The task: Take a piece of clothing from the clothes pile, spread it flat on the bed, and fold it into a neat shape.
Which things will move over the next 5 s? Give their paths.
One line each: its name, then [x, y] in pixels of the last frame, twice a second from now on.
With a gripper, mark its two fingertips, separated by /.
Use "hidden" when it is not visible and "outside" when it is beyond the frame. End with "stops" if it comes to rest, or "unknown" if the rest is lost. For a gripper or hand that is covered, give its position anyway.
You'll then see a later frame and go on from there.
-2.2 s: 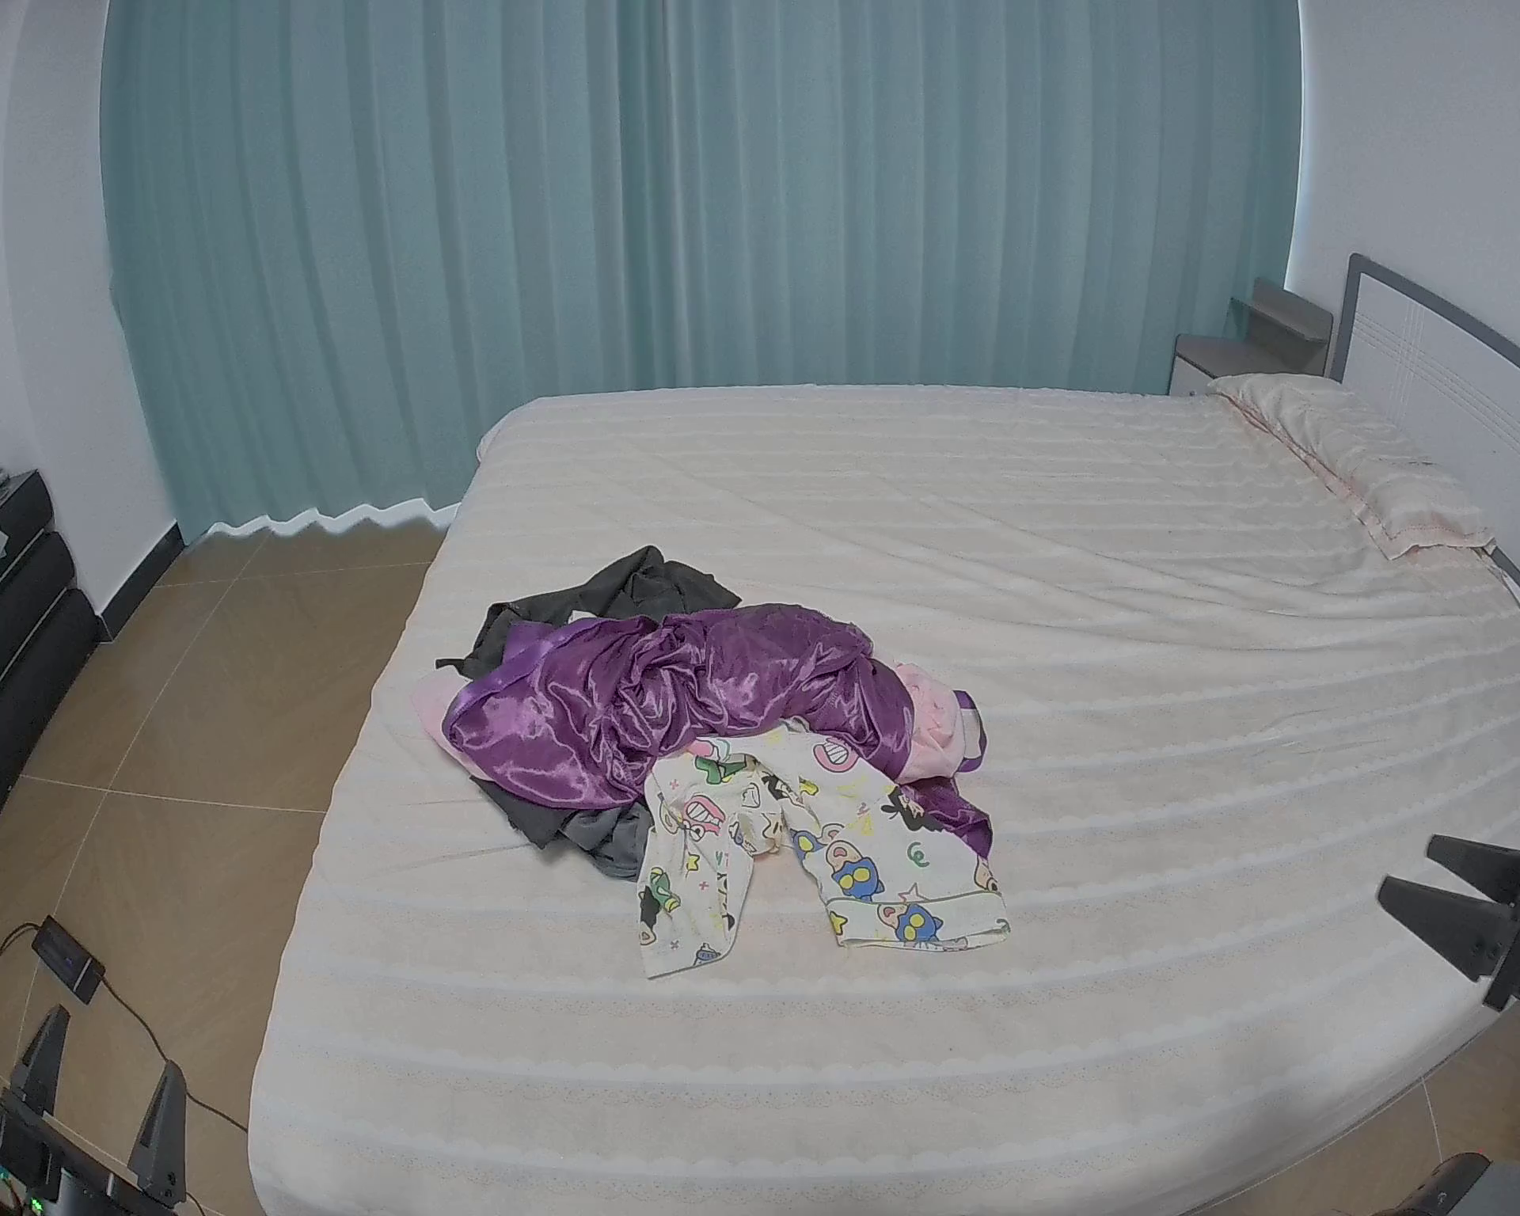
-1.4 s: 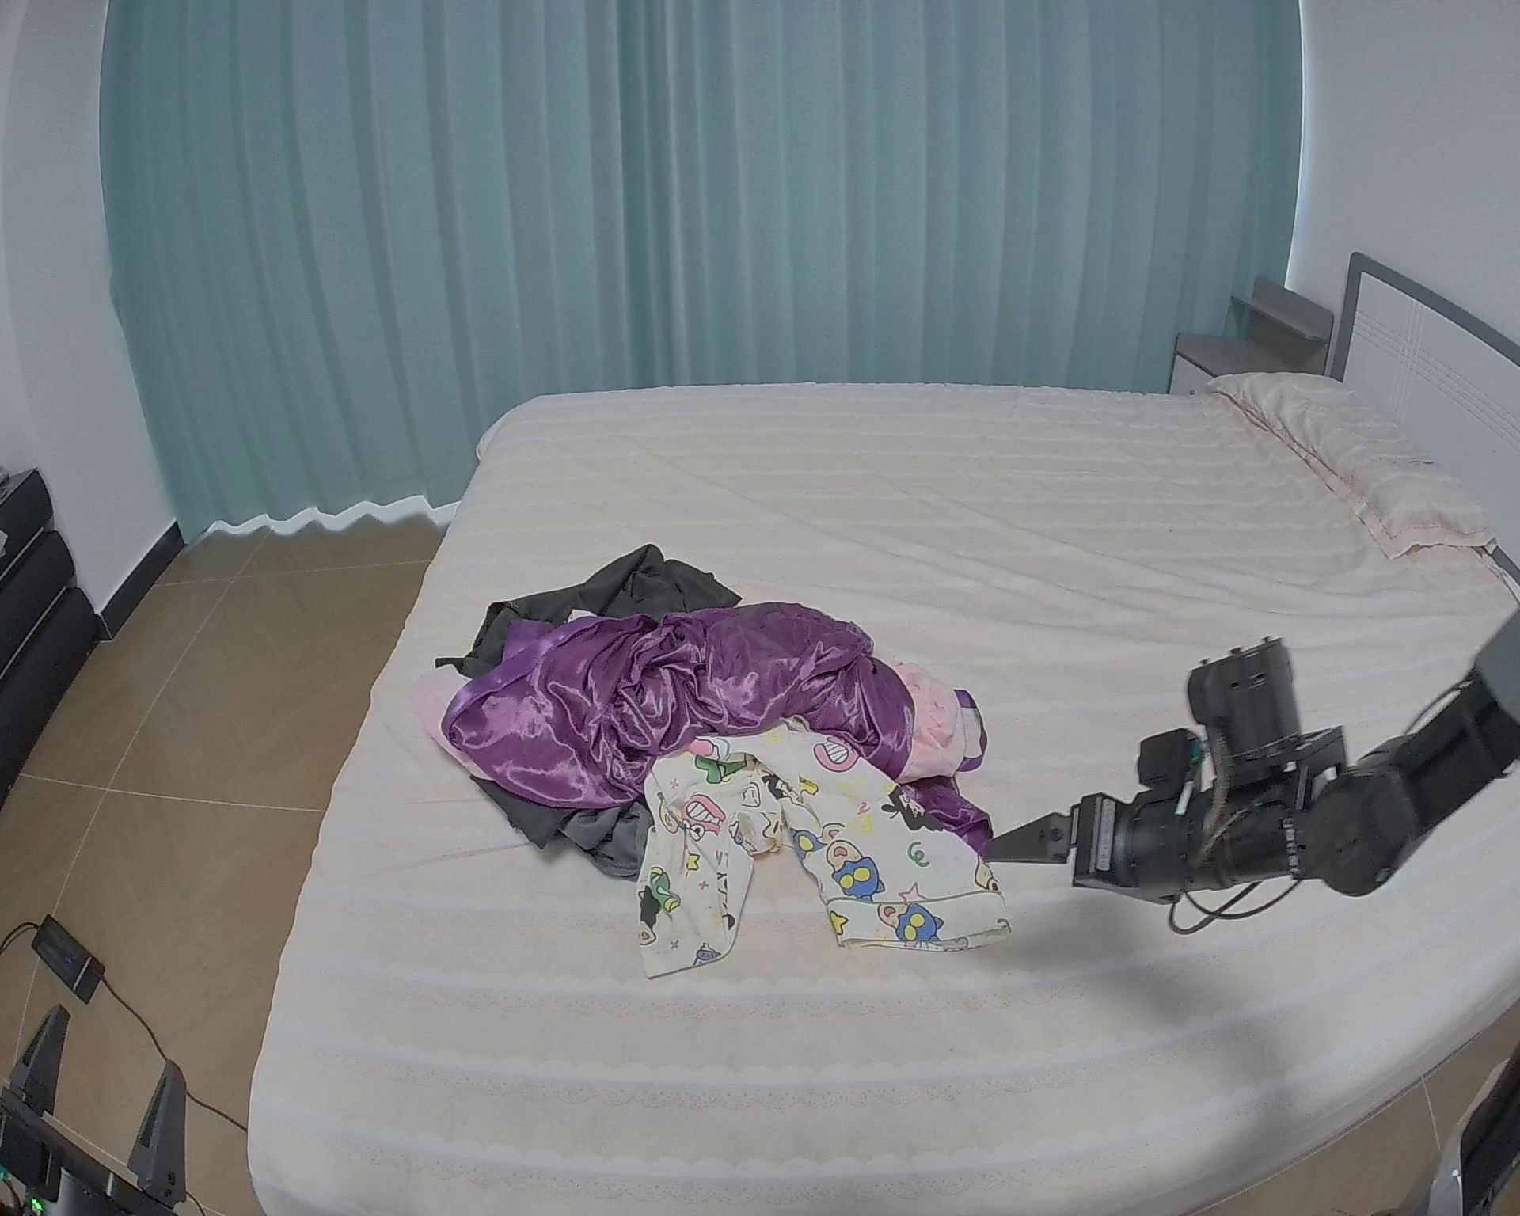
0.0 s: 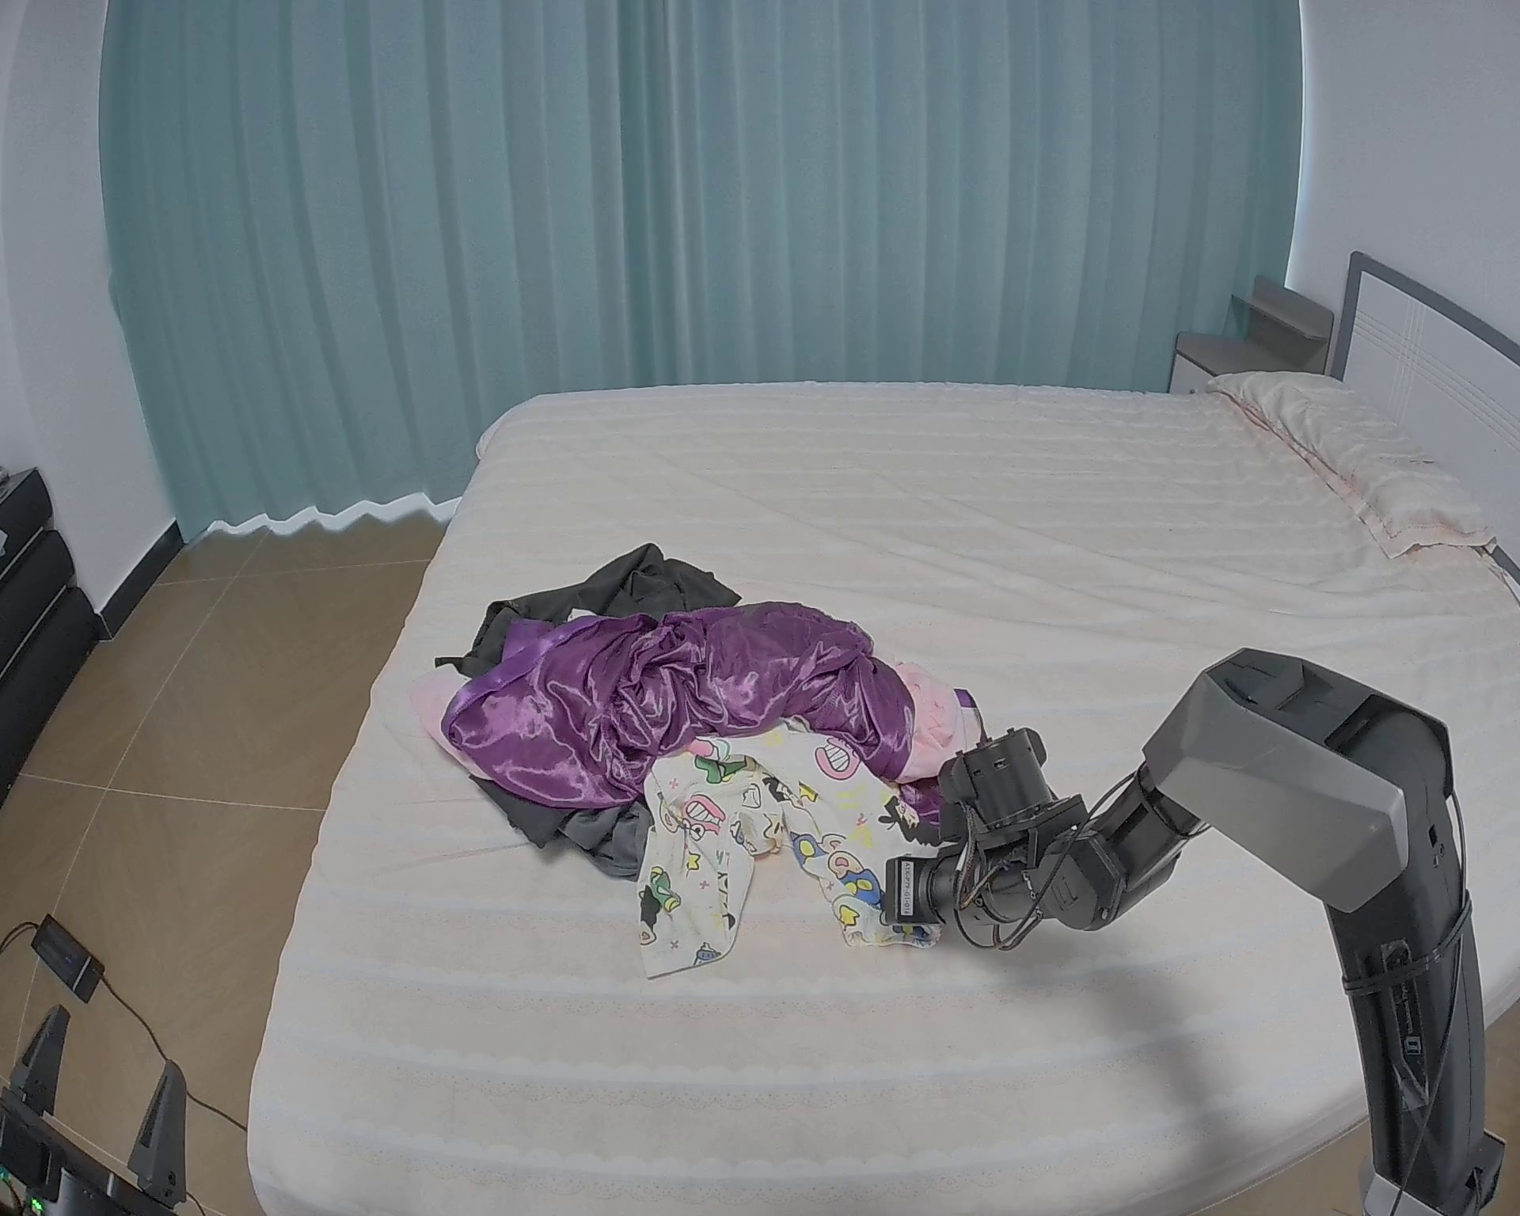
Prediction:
white cartoon-print pajama shirt: [800, 836] [800, 845] [829, 836] [943, 869] [967, 842] [942, 769] [907, 721] stops
robot's left gripper: [69, 1013]/[175, 1066] [69, 1013]/[175, 1066] [69, 1013]/[175, 1066] [59, 985]/[169, 1071] [193, 948]/[292, 1086] [459, 933]/[556, 1048] [688, 920]/[840, 967] [751, 906]/[911, 916] [717, 947]/[863, 955] [680, 996]/[816, 999] [686, 1029]/[693, 1030]
robot's right gripper: [888, 905]/[894, 905] [932, 933]/[937, 933] [1024, 835]/[1027, 836] [1169, 652]/[1169, 654] [1160, 538]/[1159, 541] [1009, 337]/[1011, 343] [915, 320]/[919, 325] [918, 334]/[922, 340] [914, 325]/[919, 331] [920, 311]/[925, 317] [966, 362]/[971, 367]

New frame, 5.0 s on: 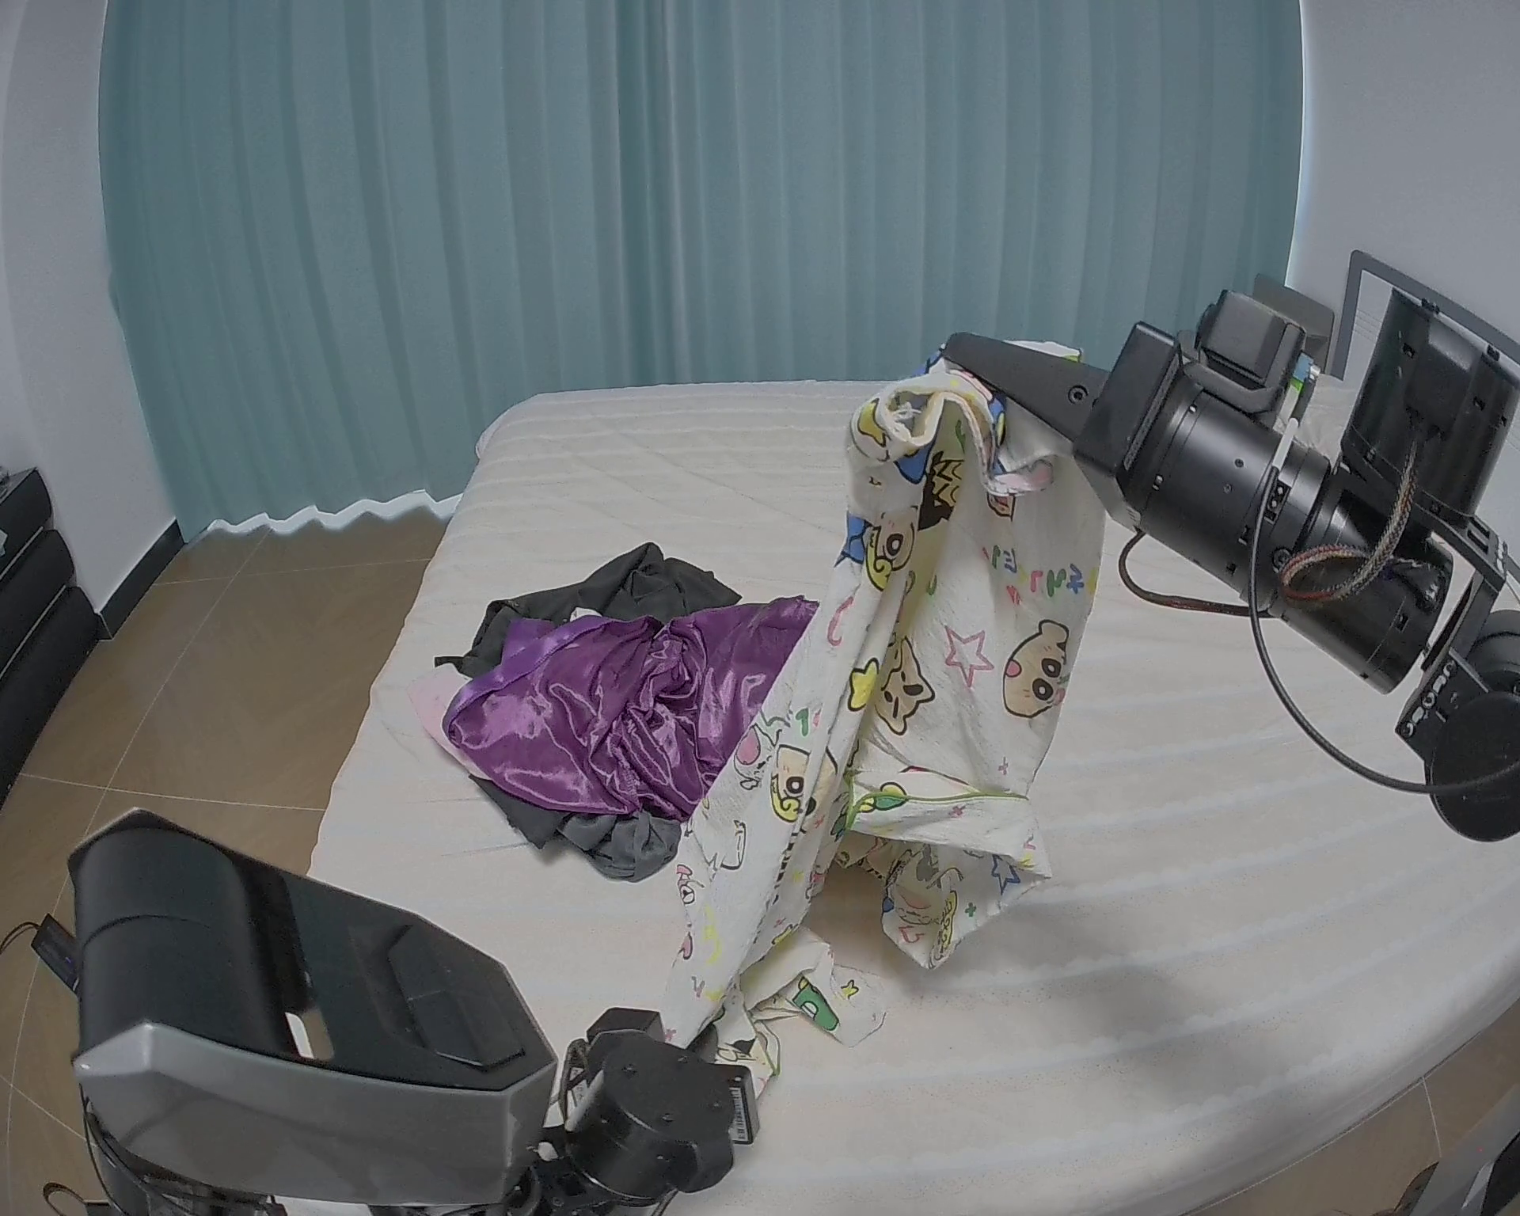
white cartoon-print pajama shirt: [903, 712] [926, 785] [877, 711] [835, 706] [849, 814] [863, 789] [878, 767] [878, 786] [875, 819] [890, 831] [903, 833]
robot's left gripper: [686, 1029]/[693, 1030] [523, 875]/[530, 875] [392, 603]/[399, 601] [367, 672]/[372, 668] [428, 747]/[433, 743] [431, 744]/[437, 740] [429, 732]/[434, 728] [439, 738]/[445, 734] [477, 764]/[483, 761] [512, 769]/[518, 767] [541, 753]/[548, 750]
robot's right gripper: [966, 362]/[971, 367] [1075, 484]/[1080, 488] [1173, 364]/[1176, 370] [1211, 492]/[1213, 498] [1197, 554]/[1198, 560] [1214, 524]/[1214, 530] [1248, 479]/[1248, 486] [1254, 492]/[1254, 499] [1239, 571]/[1239, 577] [1268, 564]/[1269, 570] [1290, 555]/[1290, 561]

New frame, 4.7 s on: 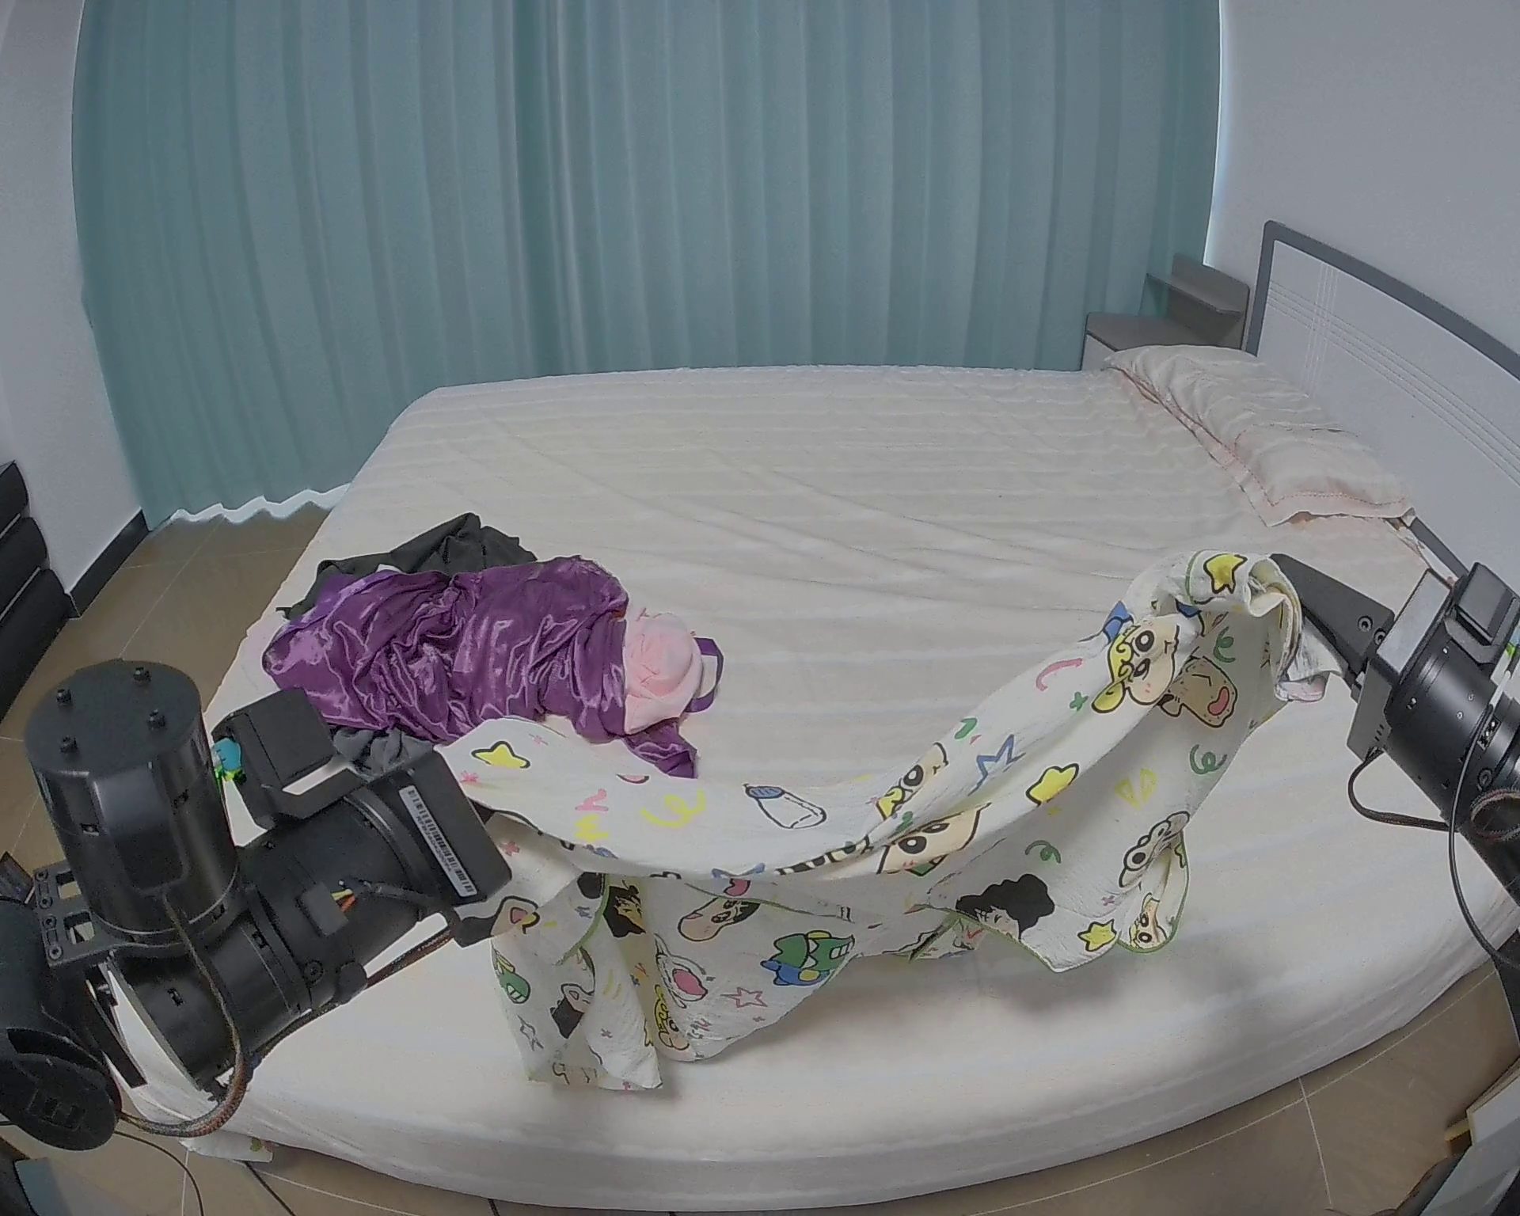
white cartoon-print pajama shirt: [895, 836] [907, 831] [919, 815] [925, 805] [932, 801] [964, 781] [997, 800] [1018, 840] [1000, 842] [973, 836] [931, 872]
robot's left gripper: [519, 760]/[526, 757] [550, 749]/[557, 746] [554, 748]/[561, 745] [556, 751]/[563, 748] [550, 764]/[557, 761] [511, 755]/[517, 752] [405, 748]/[411, 745] [419, 791]/[425, 788] [500, 840]/[507, 838] [561, 792]/[568, 789] [601, 777]/[607, 775]
robot's right gripper: [1277, 562]/[1277, 568] [1300, 548]/[1301, 554] [1318, 531]/[1318, 537] [1323, 528]/[1324, 534] [1341, 527]/[1341, 534] [1420, 506]/[1419, 512] outside outside [1411, 398]/[1409, 404] [1308, 410]/[1308, 415] [1202, 462]/[1204, 467]

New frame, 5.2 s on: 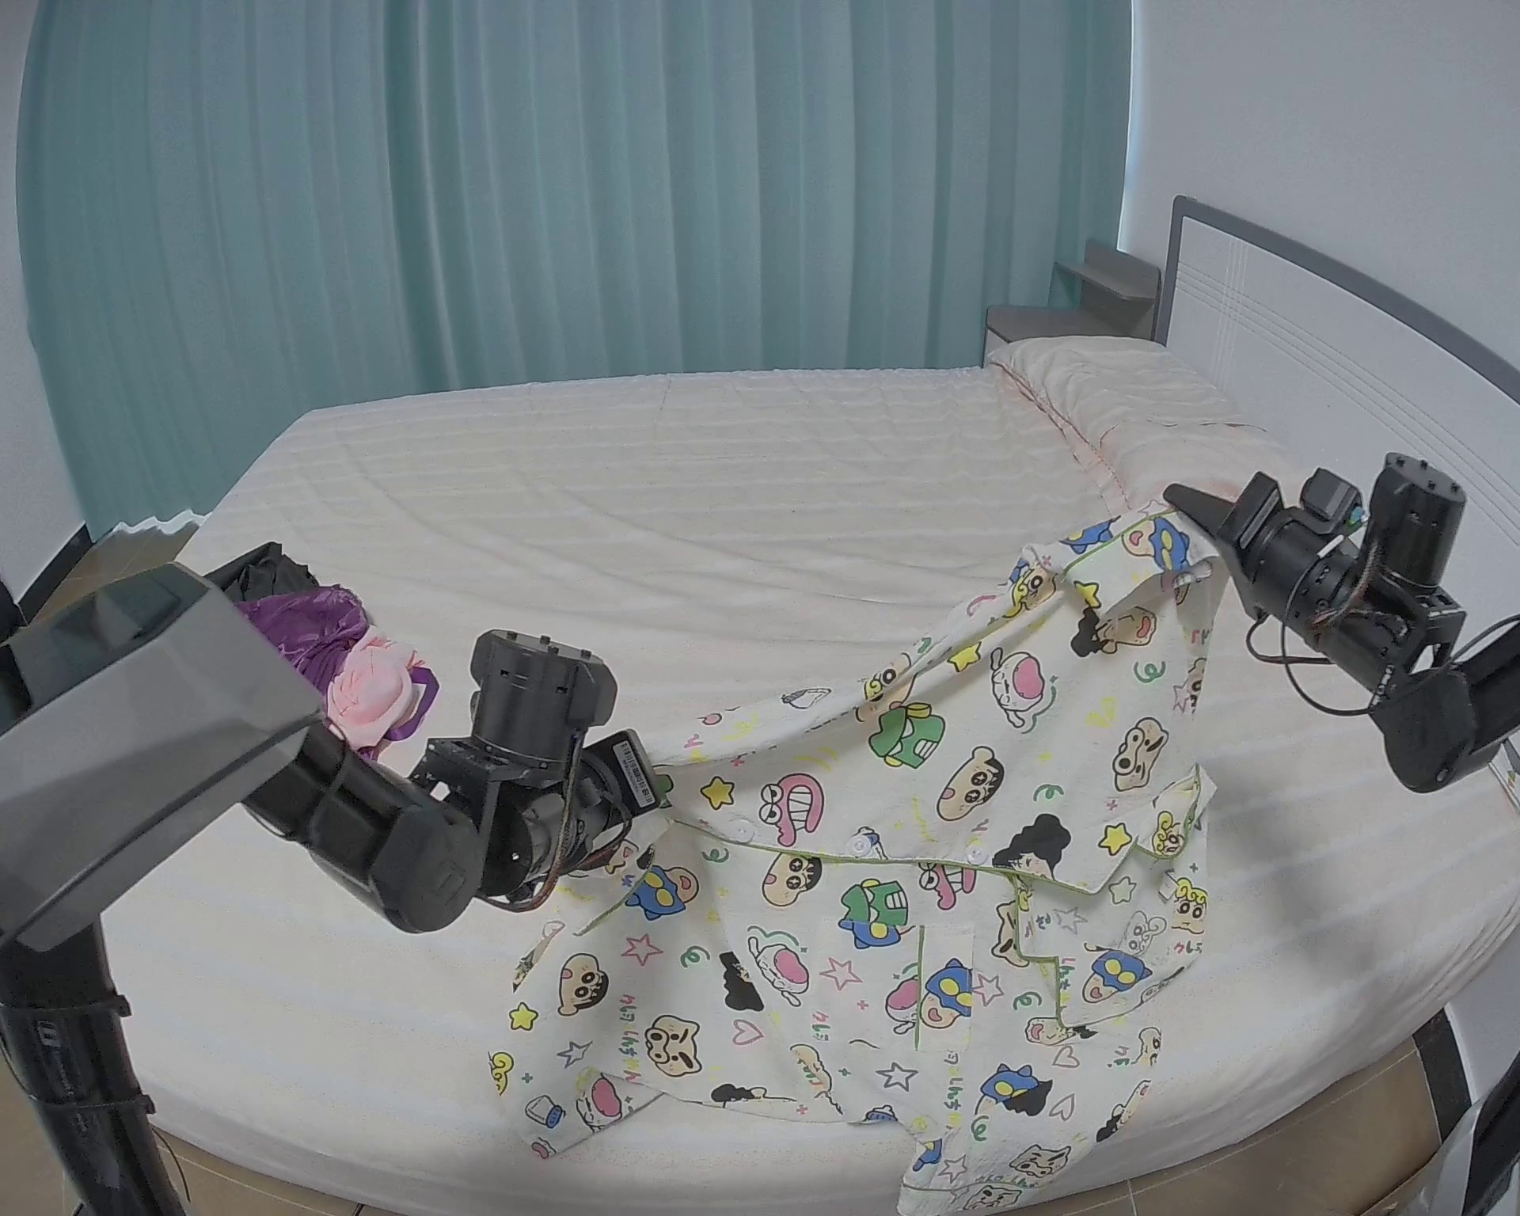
white cartoon-print pajama shirt: [914, 886] [874, 912] [862, 921] [862, 924] [862, 924] [862, 924] [862, 924] [862, 924] [871, 922] [880, 921] [886, 919]
robot's left gripper: [613, 781]/[619, 779] [569, 808]/[645, 773] [494, 755]/[574, 702] [468, 751]/[543, 693] [473, 777]/[550, 714] [491, 857]/[559, 772] [533, 899]/[594, 799] [528, 891]/[587, 791] [525, 895]/[584, 796] [525, 902]/[584, 802] [524, 912]/[585, 816]
robot's right gripper: [1162, 505]/[1165, 510] [1078, 542]/[1106, 582] [1070, 546]/[1107, 621] [1092, 541]/[1114, 629] [1115, 590]/[1153, 671] [1149, 809]/[1200, 858] [1144, 884]/[1197, 914] [1126, 881]/[1144, 890] [1203, 861]/[1206, 863] [1254, 857]/[1256, 859] [1246, 829]/[1293, 871]

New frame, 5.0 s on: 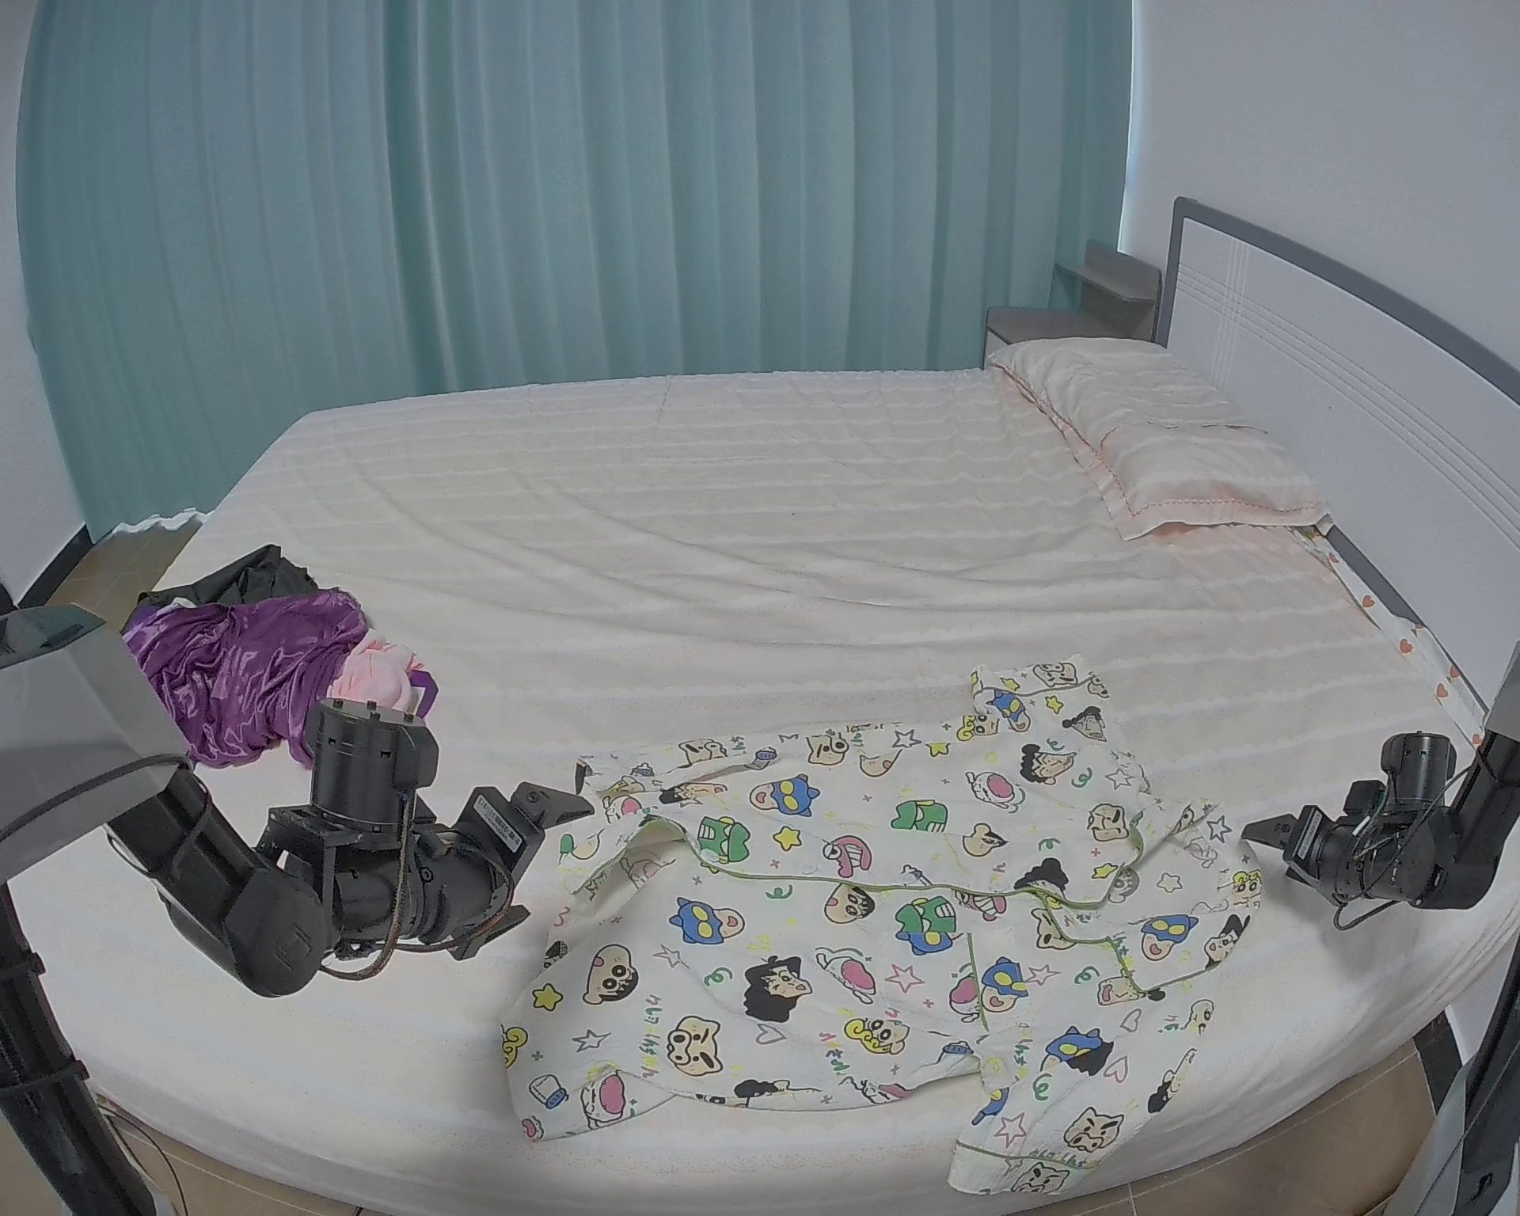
robot's left gripper: [524, 912]/[585, 816] [528, 826]/[590, 740] [577, 825]/[646, 752] [597, 795]/[637, 754] [570, 718]/[573, 715] [543, 697]/[568, 665] [487, 707]/[542, 631] [475, 783]/[531, 699] [476, 857]/[523, 759] [474, 851]/[519, 751] [489, 874]/[536, 774]
robot's right gripper: [1246, 829]/[1293, 871] [1268, 789]/[1312, 841] [1270, 778]/[1313, 831] [1260, 783]/[1304, 834] [1258, 788]/[1302, 839] [1257, 794]/[1301, 845] [1262, 787]/[1305, 837] [1202, 779]/[1251, 827] [1076, 797]/[1139, 840] [1054, 775]/[1119, 817] [1082, 747]/[1144, 798]

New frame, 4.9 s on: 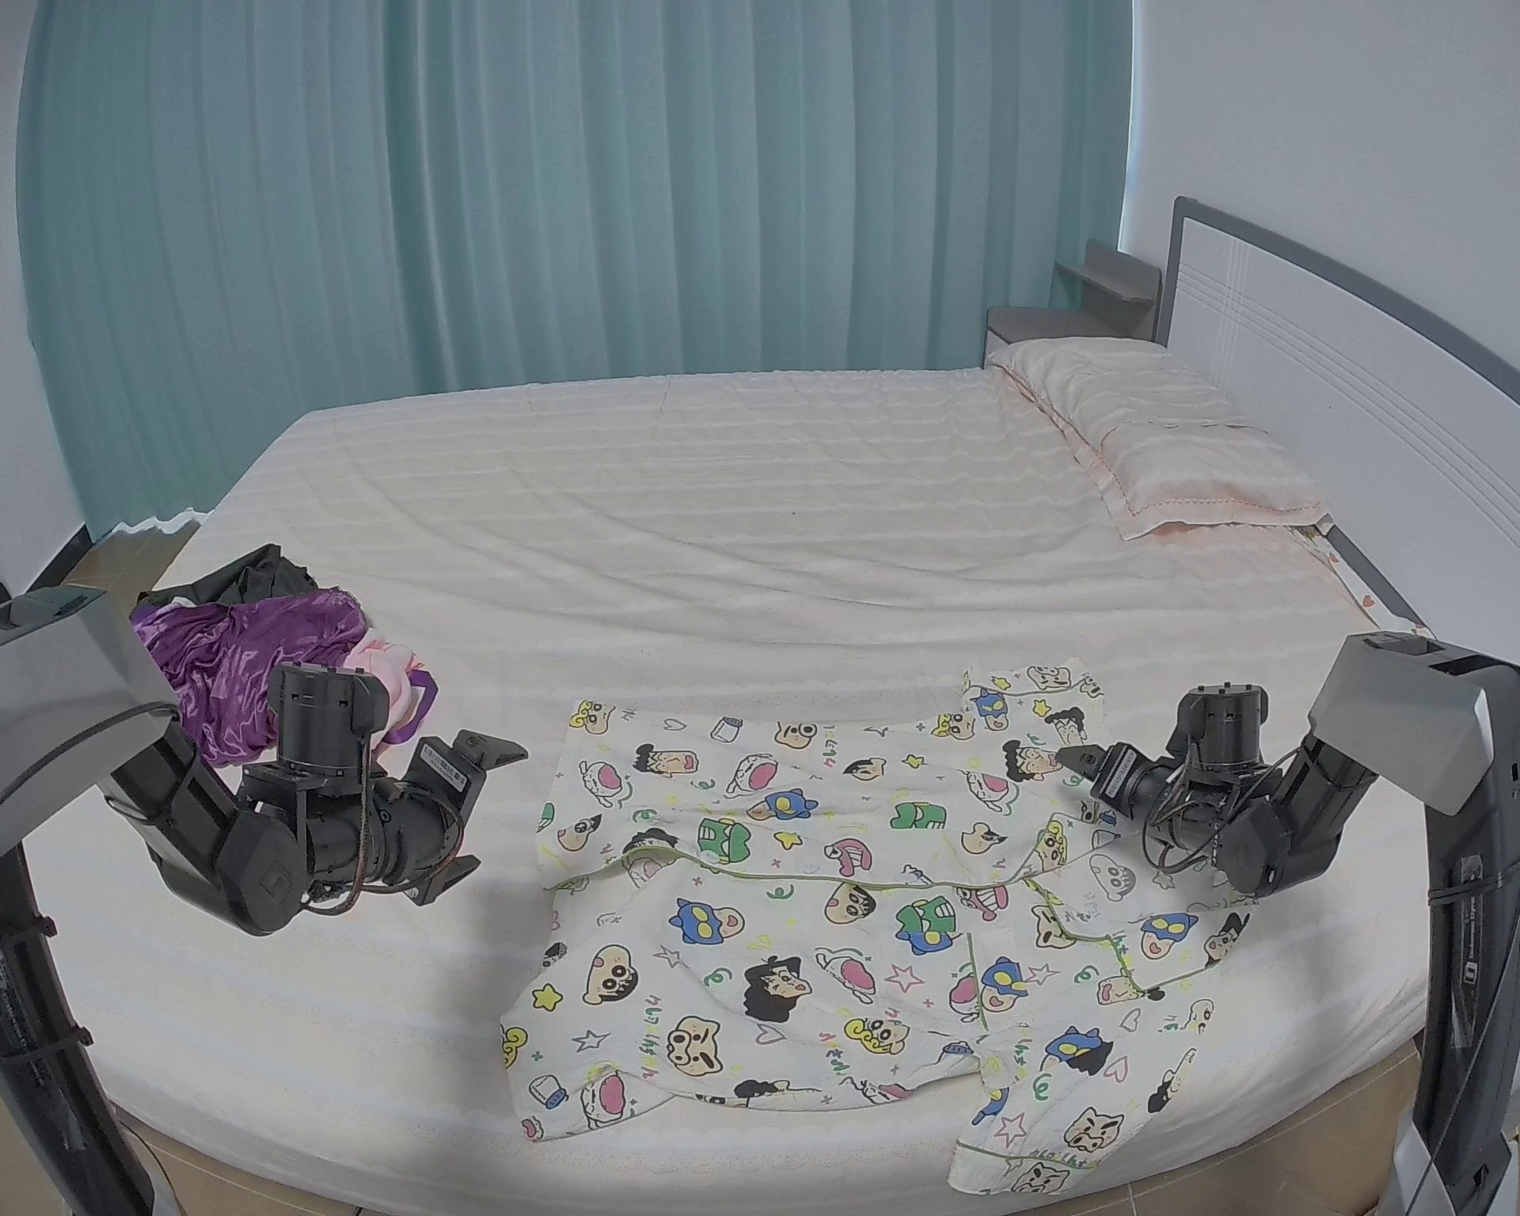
robot's left gripper: [481, 864]/[527, 764] [514, 943]/[584, 861] [488, 1009]/[586, 970] [508, 1025]/[594, 1004] [527, 974]/[532, 973] [520, 877]/[525, 876] [536, 817]/[556, 813] [486, 882]/[580, 853] [492, 967]/[580, 915] [501, 965]/[596, 940] [527, 970]/[612, 950]
robot's right gripper: [1070, 751]/[1133, 799] [1113, 789]/[1174, 841] [1121, 812]/[1183, 861] [1119, 814]/[1181, 862] [1117, 812]/[1179, 860] [1117, 808]/[1178, 857] [1116, 807]/[1177, 855] [1127, 837]/[1191, 882] [1163, 868]/[1225, 913] [1158, 882]/[1221, 925] [1153, 880]/[1216, 923]

